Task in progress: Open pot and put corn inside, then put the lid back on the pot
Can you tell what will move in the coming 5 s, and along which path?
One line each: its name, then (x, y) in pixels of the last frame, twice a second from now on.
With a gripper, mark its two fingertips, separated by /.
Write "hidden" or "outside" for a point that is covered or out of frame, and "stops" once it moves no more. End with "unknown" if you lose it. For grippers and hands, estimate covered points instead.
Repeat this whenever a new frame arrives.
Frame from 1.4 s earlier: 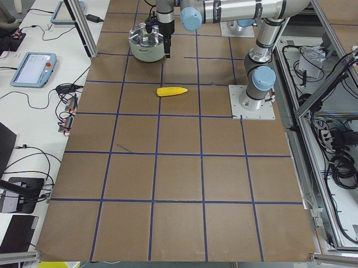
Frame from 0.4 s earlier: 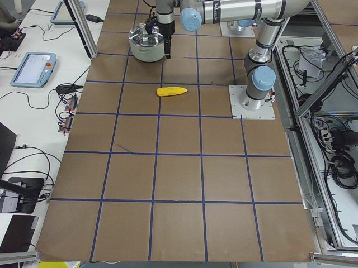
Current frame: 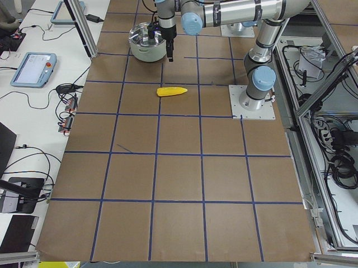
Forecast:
yellow corn cob: (171, 92) (171, 92) (171, 92) (171, 92) (171, 92) (170, 86) (166, 72) (163, 58) (159, 46) (156, 39) (152, 32)
robot's left gripper: (171, 62)/(172, 51) (167, 76)/(168, 66) (165, 89)/(165, 78) (168, 95)/(167, 83) (168, 98)/(167, 88) (167, 98)/(166, 91) (166, 91)/(166, 88) (160, 70)/(160, 67) (151, 42)/(151, 39) (146, 34)/(147, 32) (146, 35)/(147, 32)
robot's right gripper: (156, 9)/(157, 1) (148, 22)/(151, 14) (148, 33)/(151, 24) (147, 36)/(150, 27) (147, 35)/(150, 27) (146, 32)/(148, 27) (144, 18)/(145, 13) outside outside outside outside

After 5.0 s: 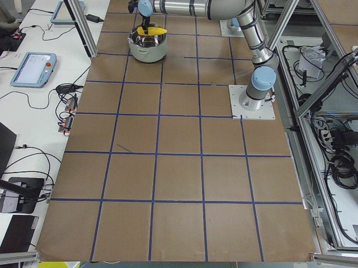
yellow corn cob: (152, 31) (150, 35) (149, 39) (148, 42) stops
robot's left gripper: (146, 35)/(147, 33) (142, 36)/(144, 31) (140, 37)/(143, 29) (139, 45)/(143, 36) (154, 59)/(155, 48) (170, 59)/(169, 47) stops
robot's right gripper: outside outside outside outside (152, 3)/outside (145, 18)/(146, 14) (146, 28)/(147, 23) (147, 31)/(149, 26) stops

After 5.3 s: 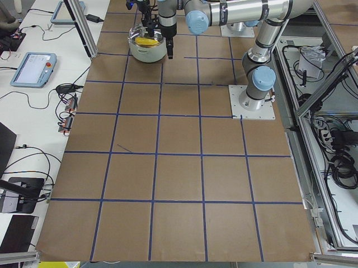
robot's right gripper: (148, 32)/(150, 27) (148, 32)/(149, 27) (148, 33)/(149, 28) (145, 30)/(147, 22) (141, 21)/(142, 13) (147, 20)/(147, 13) (153, 20)/(153, 18) (154, 22)/(154, 21) (154, 23)/(154, 22) (155, 24)/(155, 23) (154, 20)/(154, 18)

